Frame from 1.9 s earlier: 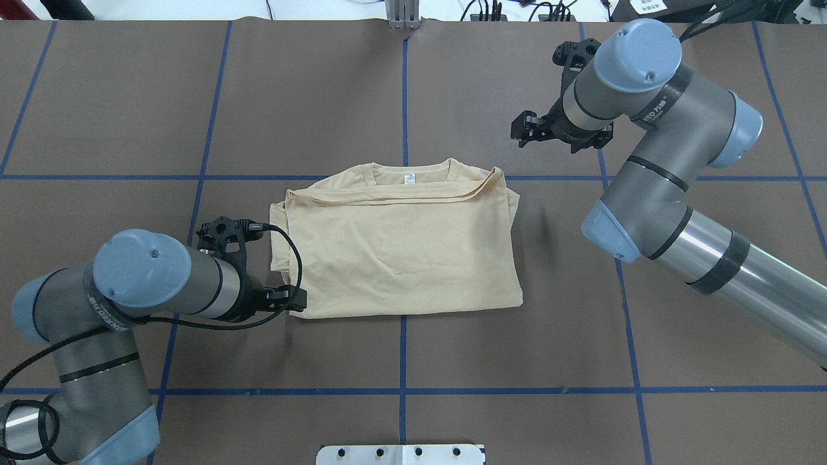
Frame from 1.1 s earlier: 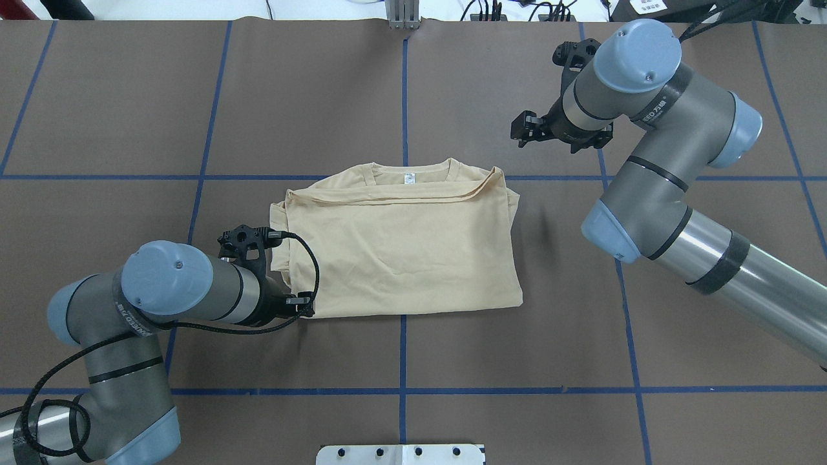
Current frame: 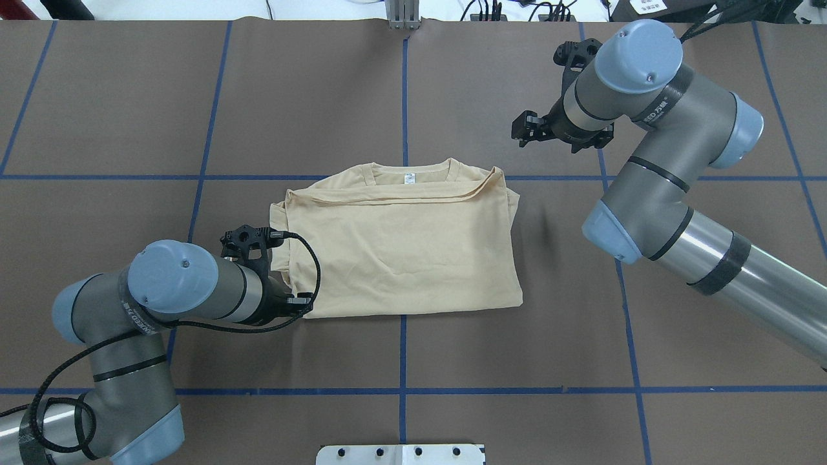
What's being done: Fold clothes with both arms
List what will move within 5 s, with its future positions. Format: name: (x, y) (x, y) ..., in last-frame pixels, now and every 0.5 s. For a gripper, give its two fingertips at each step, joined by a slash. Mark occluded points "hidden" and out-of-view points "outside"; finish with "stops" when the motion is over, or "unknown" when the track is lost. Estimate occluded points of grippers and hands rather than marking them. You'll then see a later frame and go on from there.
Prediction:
beige T-shirt: (401, 243) (395, 241) (372, 228) (343, 200) (333, 181) stops
robot's left gripper: (300, 310)/(301, 310) (286, 292)/(287, 292) (248, 227)/(249, 227) (255, 126)/(255, 126) (258, 88)/(260, 89) (205, 88)/(235, 95) (188, 92)/(230, 102) stops
robot's right gripper: (523, 143)/(570, 148) (522, 142)/(570, 148) (522, 143)/(569, 149) (520, 145)/(567, 150) (513, 148)/(561, 153) (473, 157)/(519, 168) (416, 176)/(458, 192) (402, 197)/(434, 209) (405, 211)/(422, 217) (408, 214)/(422, 218) (418, 220)/(418, 220)

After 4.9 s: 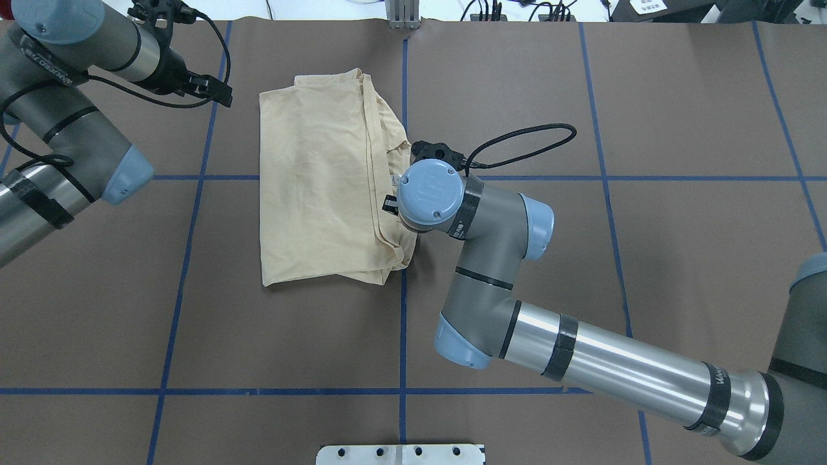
beige T-shirt: (333, 181) (352, 196) (369, 212) (380, 223) (388, 231) stops
robot's right gripper: (416, 218)/(417, 218) (437, 232)/(438, 232) (465, 269)/(465, 270) (471, 276)/(475, 277) (439, 263)/(475, 267) (413, 264)/(461, 263) (422, 283)/(466, 273) (426, 301)/(464, 291) (441, 304)/(464, 295) (460, 297)/(469, 294) (467, 296)/(467, 296)

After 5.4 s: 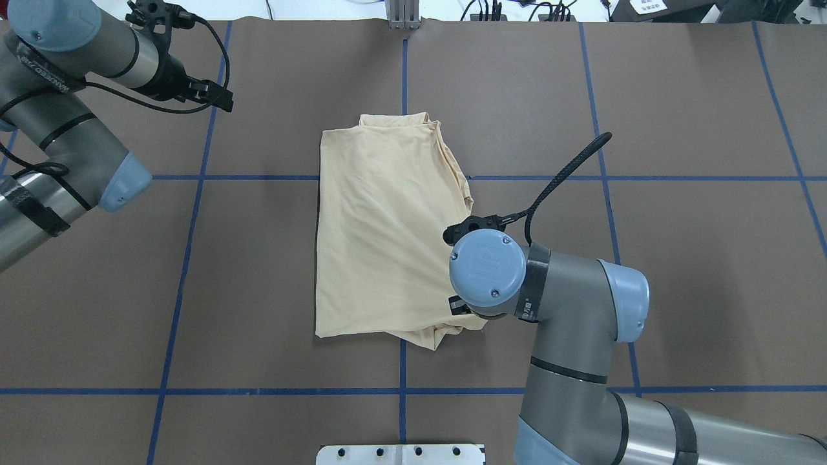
robot's left gripper: (188, 97)/(230, 107) (188, 98)/(230, 107) (189, 104)/(231, 113) (214, 156)/(263, 160) (271, 261)/(323, 258) (293, 314)/(344, 307) (303, 329)/(350, 321) (312, 332)/(350, 327) (317, 332)/(347, 328) (324, 332)/(347, 328) (338, 330)/(339, 330)
robot's right gripper: (490, 304)/(490, 304) (488, 308)/(496, 307) (483, 249)/(529, 244) (524, 210)/(575, 207) (581, 216)/(631, 212) (586, 217)/(637, 213) (585, 217)/(636, 213) (584, 216)/(635, 213) (584, 216)/(635, 212) (583, 216)/(634, 212) (569, 220)/(620, 219)

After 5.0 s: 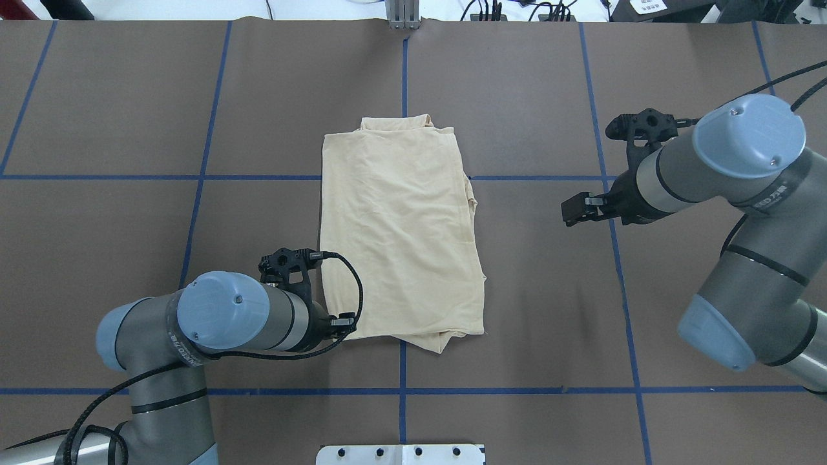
robot's right gripper: (567, 221)/(618, 220) (494, 245)/(544, 256) (455, 252)/(500, 270) (458, 263)/(489, 275) (467, 268)/(490, 275) (468, 274)/(492, 281) (469, 276)/(489, 282) (471, 277)/(488, 282) (471, 277)/(487, 281) (474, 279)/(484, 282) (474, 281)/(476, 281)

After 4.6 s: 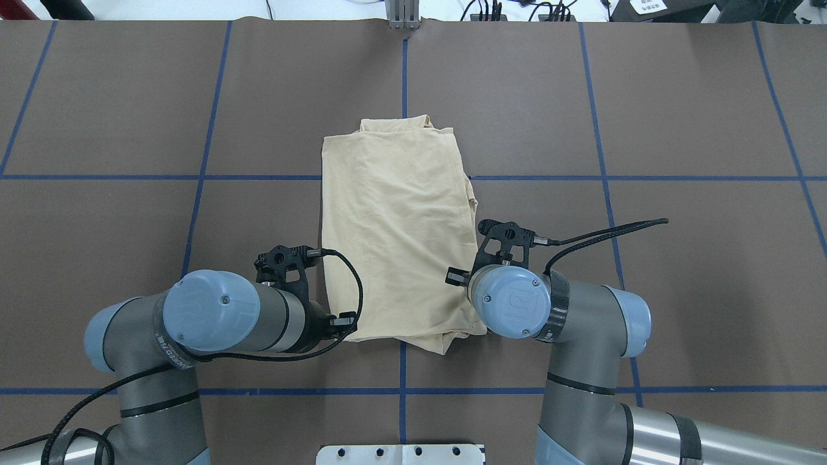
beige T-shirt: (399, 235) (399, 239) (406, 271) (414, 315) (415, 298) (413, 276) (412, 263) (412, 257) stops
robot's left gripper: (341, 330)/(342, 330) (343, 332)/(344, 332) (340, 345)/(342, 345) (334, 399)/(335, 398) (337, 358)/(338, 357) (338, 278)/(340, 278) (341, 221)/(342, 221) (344, 200)/(345, 200) (334, 198)/(346, 197) (291, 183)/(334, 186) (246, 167)/(290, 177)
robot's right gripper: (475, 280)/(482, 282) (471, 281)/(474, 281) (473, 314)/(475, 314) (488, 358)/(490, 358) (477, 320)/(479, 320) (476, 267)/(478, 267) (475, 242)/(477, 242) (481, 232)/(483, 233) (478, 228)/(481, 229) (446, 210)/(485, 218) (411, 231)/(462, 234)

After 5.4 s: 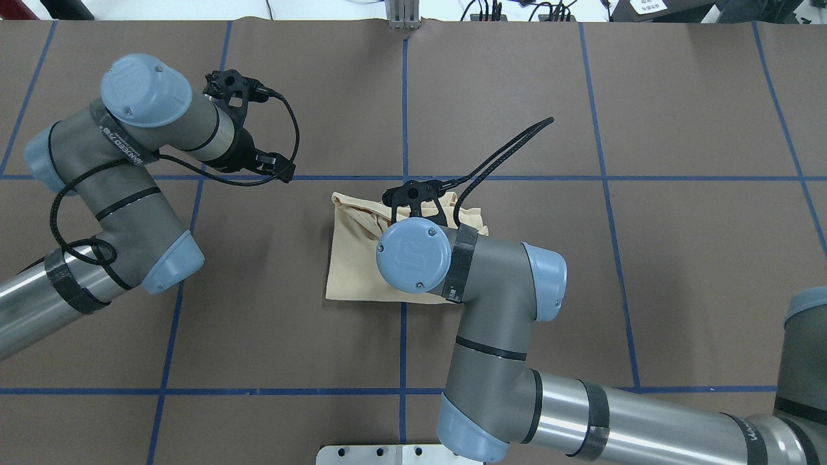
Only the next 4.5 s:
robot's right gripper: (411, 258)/(456, 249) (432, 245)/(449, 239) (452, 205)/(453, 205) (438, 170)/(455, 163) (411, 174)/(454, 156) (375, 216)/(422, 200) (380, 250)/(422, 233) (399, 236)/(422, 223) (417, 196)/(436, 184) (413, 161)/(433, 148)

